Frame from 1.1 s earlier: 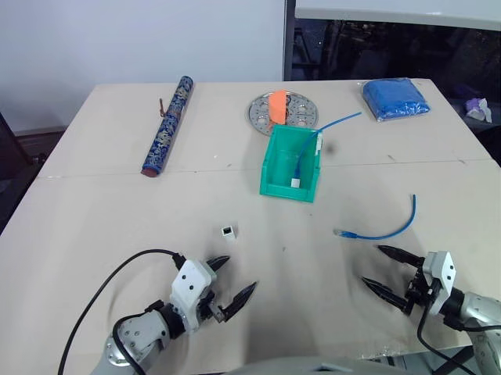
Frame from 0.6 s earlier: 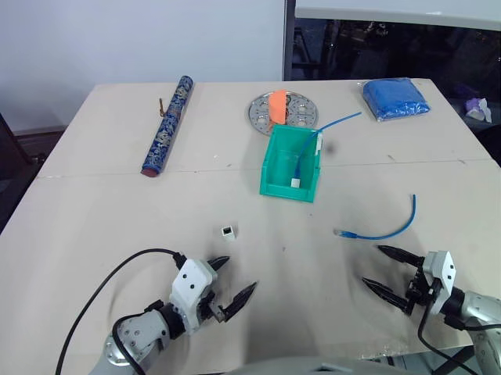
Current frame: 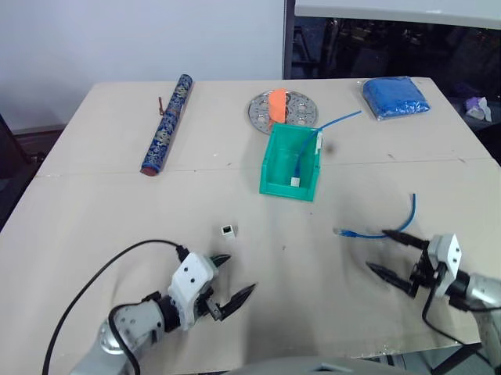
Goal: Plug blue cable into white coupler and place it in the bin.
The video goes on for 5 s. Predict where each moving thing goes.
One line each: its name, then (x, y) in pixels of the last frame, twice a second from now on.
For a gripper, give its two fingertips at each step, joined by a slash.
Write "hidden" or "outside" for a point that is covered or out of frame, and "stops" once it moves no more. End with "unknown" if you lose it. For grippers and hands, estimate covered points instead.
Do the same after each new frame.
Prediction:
blue ethernet cable: (387, 232) (389, 234) (358, 228) (336, 223) (335, 223) (354, 207) (375, 190) (378, 189) (382, 188) (386, 190) (386, 191)
left gripper: (231, 255)/(257, 284) (255, 235)/(268, 277) (264, 222)/(272, 264) (280, 218)/(285, 255) (290, 224)/(292, 248) (308, 218)/(308, 229) (313, 205)/(316, 214) (284, 193)/(294, 212) (256, 181)/(272, 210) (221, 206)/(250, 225) (211, 230)/(246, 236)
right gripper: (381, 230)/(366, 262) (356, 227)/(351, 246) (317, 230)/(317, 242) (333, 226)/(325, 253) (362, 229)/(349, 263) (357, 229)/(345, 257) (347, 221)/(339, 242) (345, 207)/(339, 221) (343, 193)/(340, 200) stops

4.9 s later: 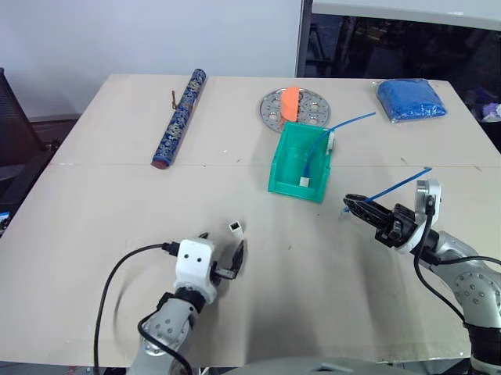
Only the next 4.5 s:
blue ethernet cable: (385, 191) (388, 190) (388, 190) (348, 170) (332, 178) (321, 181) (310, 182) (320, 167) (321, 130) (299, 132)
white coupler: (230, 231) hidden hidden (279, 222) (289, 229) (291, 232) (288, 231) (296, 220) (293, 178) (282, 173)
left gripper: (207, 233)/(243, 240) (223, 218)/(258, 223) (229, 224)/(236, 224) (288, 220)/(292, 231) (296, 230)/(298, 240) (298, 235)/(299, 243) (294, 235)/(296, 242) (289, 211)/(297, 233) (252, 175)/(276, 203) (246, 171)/(276, 193)
right gripper: (346, 195)/(343, 200) (348, 193)/(345, 198) (348, 193)/(345, 198) (298, 203)/(297, 211) (291, 216)/(292, 223) (285, 220)/(288, 227) (278, 220)/(282, 227) (288, 202)/(289, 209) (302, 144)/(297, 152) (332, 100)/(308, 116)

